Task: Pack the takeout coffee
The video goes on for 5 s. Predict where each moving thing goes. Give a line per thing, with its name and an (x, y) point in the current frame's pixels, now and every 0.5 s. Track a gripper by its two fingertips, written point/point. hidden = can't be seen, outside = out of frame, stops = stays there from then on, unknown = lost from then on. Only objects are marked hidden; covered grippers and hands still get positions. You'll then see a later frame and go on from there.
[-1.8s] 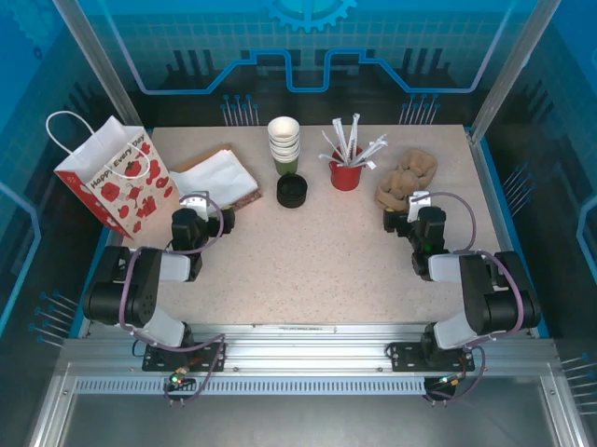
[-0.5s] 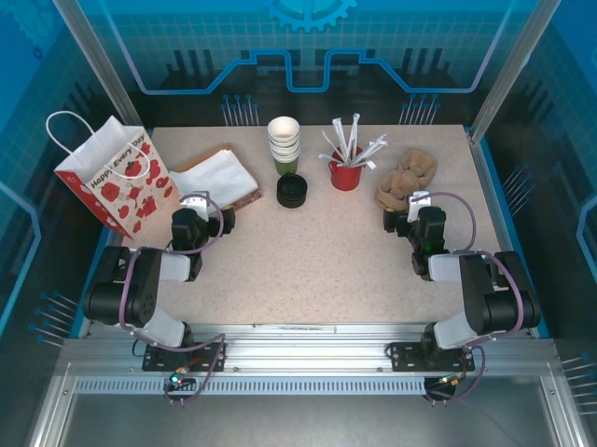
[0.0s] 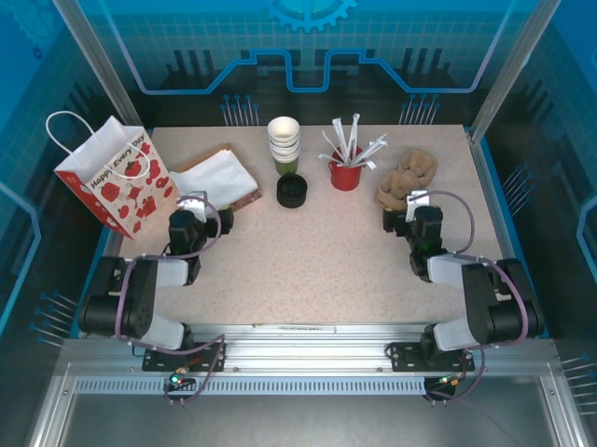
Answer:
green paper cup: (285, 138) (285, 138) (285, 138) (285, 138) (285, 138) (285, 138) (285, 138) (285, 138) (285, 138) (284, 137) (282, 121)
robot's left gripper: (194, 207)/(225, 207) (190, 185)/(220, 178) (233, 182)/(261, 181) (266, 168)/(287, 168) (252, 132)/(268, 129) (262, 131)/(271, 129) (267, 130)/(271, 129) (267, 128)/(271, 128) (268, 130)/(272, 129) (269, 129)/(269, 129) (267, 113)/(267, 113)
robot's right gripper: (392, 209)/(424, 207) (411, 186)/(447, 193) (352, 187)/(387, 179) (321, 198)/(352, 183) (320, 193)/(351, 178) (317, 193)/(346, 178) (315, 194)/(344, 180) stops

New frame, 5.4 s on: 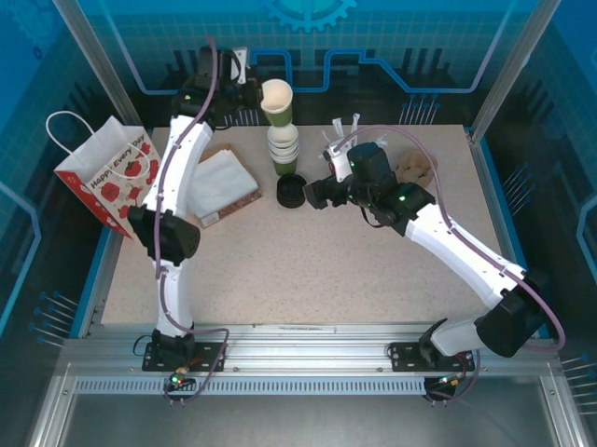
green paper cup: (277, 102) (275, 163) (289, 212) (303, 250) stops
robot's left gripper: (259, 92)/(259, 92) (254, 142)/(254, 142) (273, 220)/(274, 220) (290, 238)/(290, 238) (286, 240)/(293, 241) (273, 222)/(290, 225) (252, 192)/(272, 191) (270, 177)/(283, 178) (273, 180)/(281, 182) stops
robot's right gripper: (310, 186)/(340, 171) (319, 188)/(350, 171) (329, 207)/(360, 190) (336, 220)/(366, 204) (340, 223)/(371, 208) (330, 220)/(359, 206) (306, 213)/(333, 200) (313, 220)/(339, 207) stops

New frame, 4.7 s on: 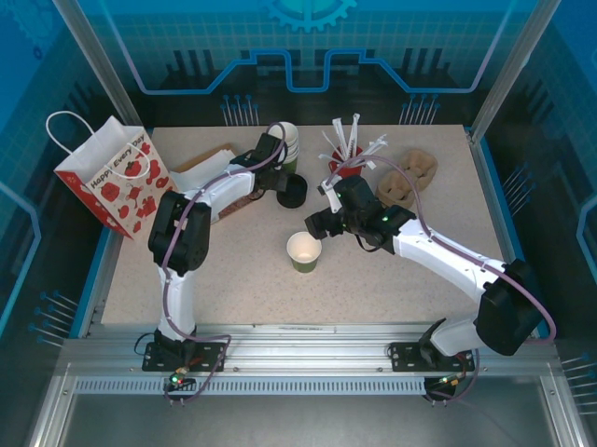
black plastic lid: (292, 187) (291, 183) (289, 178) (288, 173) (280, 177) (274, 170) (272, 167) (273, 167) (275, 168) (274, 168) (297, 185)
robot's left gripper: (272, 179)/(282, 181) (275, 181)/(281, 182) (276, 181)/(279, 182) (273, 172)/(277, 172) (269, 182)/(271, 181) (271, 173)/(272, 172) (271, 172)/(271, 171) (273, 174)/(274, 172) (276, 175)/(276, 174) (276, 176)/(276, 174) (273, 186)/(275, 179)
robot's right gripper: (312, 220)/(338, 207) (311, 220)/(338, 207) (311, 220)/(338, 207) (319, 214)/(345, 202) (317, 173)/(337, 171) (288, 173)/(298, 166) (278, 176)/(285, 165) (273, 174)/(281, 163) (272, 174)/(279, 164) (273, 172)/(280, 164) (299, 172)/(310, 168)

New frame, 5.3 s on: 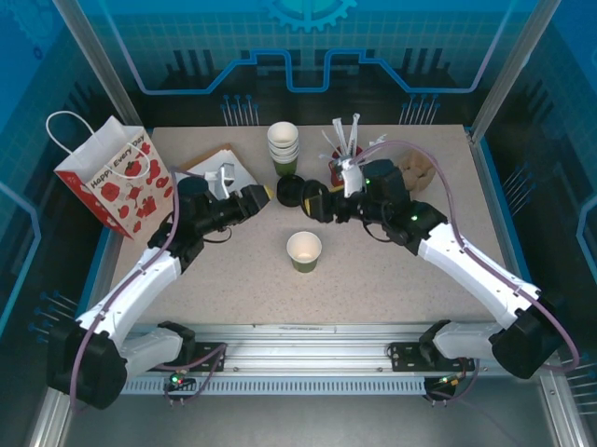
black plastic lid: (314, 198) (306, 237) (304, 244) stops
robot's left gripper: (262, 199)/(271, 193) (236, 211)/(253, 207) (233, 215)/(251, 211) (233, 217)/(251, 213) (232, 217)/(251, 214) (232, 219)/(251, 215) (232, 223)/(251, 218) (233, 223)/(252, 219) (235, 230)/(255, 226) (239, 234)/(258, 230) (239, 236)/(259, 232)
robot's right gripper: (310, 202)/(327, 194) (299, 244)/(315, 229) (298, 249)/(312, 233) stops

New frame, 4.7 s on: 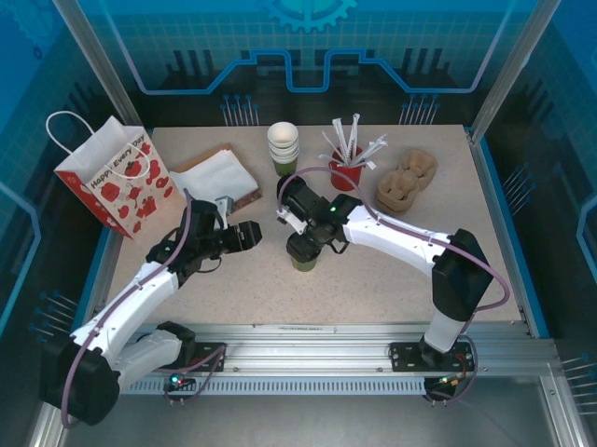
robot's left gripper: (239, 235)/(259, 231) (238, 236)/(258, 232) (238, 235)/(258, 231) (238, 235)/(259, 231) (239, 235)/(259, 231) (239, 235)/(260, 232) (239, 235)/(260, 232) (239, 235)/(260, 232) (240, 236)/(261, 232) (260, 245)/(280, 245) (276, 218)/(297, 221)
robot's right gripper: (299, 253)/(313, 238) (298, 252)/(312, 237) (299, 255)/(315, 237) (300, 257)/(317, 238) (300, 259)/(318, 239) (299, 258)/(318, 238) (301, 256)/(317, 239) (301, 256)/(318, 238) (298, 253)/(317, 234) (325, 250)/(346, 236) (353, 208)/(382, 201)

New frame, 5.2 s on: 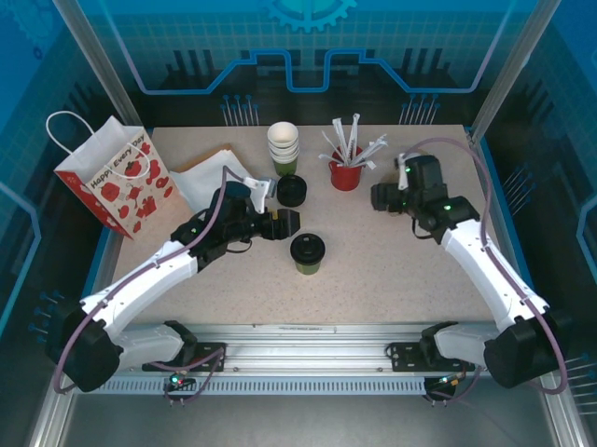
robot's right gripper: (378, 192)/(409, 190) (393, 173)/(421, 179) (405, 170)/(426, 176) (402, 169)/(420, 173) (401, 168)/(418, 173) (401, 171)/(416, 175) (400, 170)/(413, 173) (399, 171)/(412, 174) stops

